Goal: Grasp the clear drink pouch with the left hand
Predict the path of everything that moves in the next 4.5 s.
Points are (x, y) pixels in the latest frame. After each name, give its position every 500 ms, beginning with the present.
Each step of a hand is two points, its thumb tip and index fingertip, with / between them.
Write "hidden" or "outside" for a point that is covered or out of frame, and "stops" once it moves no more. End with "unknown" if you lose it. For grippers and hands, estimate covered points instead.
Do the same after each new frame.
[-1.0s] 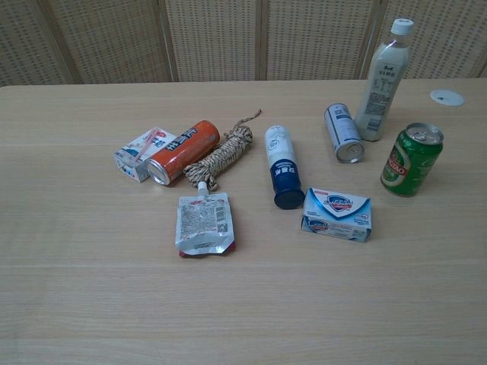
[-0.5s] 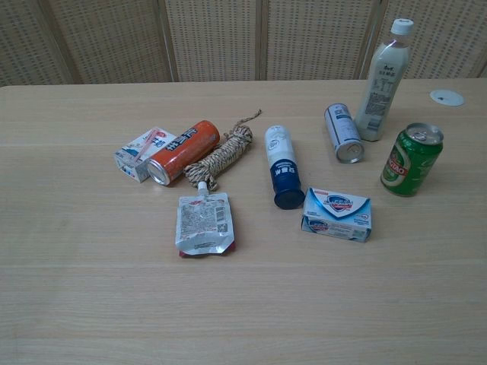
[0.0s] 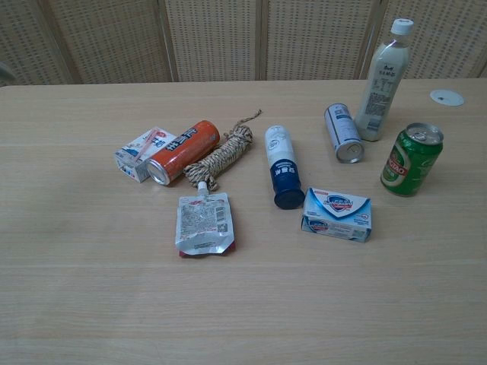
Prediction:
silver drink pouch with white spout: (205, 223) (205, 223) (205, 223) (205, 223) (205, 223) (206, 222) (207, 221) (204, 218) (197, 190) (180, 122)
left robot hand: outside (73, 205)/(135, 145) (116, 230)/(175, 175) (142, 246)/(198, 196) (169, 251)/(221, 205) (183, 250)/(229, 206) (186, 252)/(231, 208) (186, 242)/(222, 208) (179, 212)/(213, 179) (162, 144)/(199, 104)

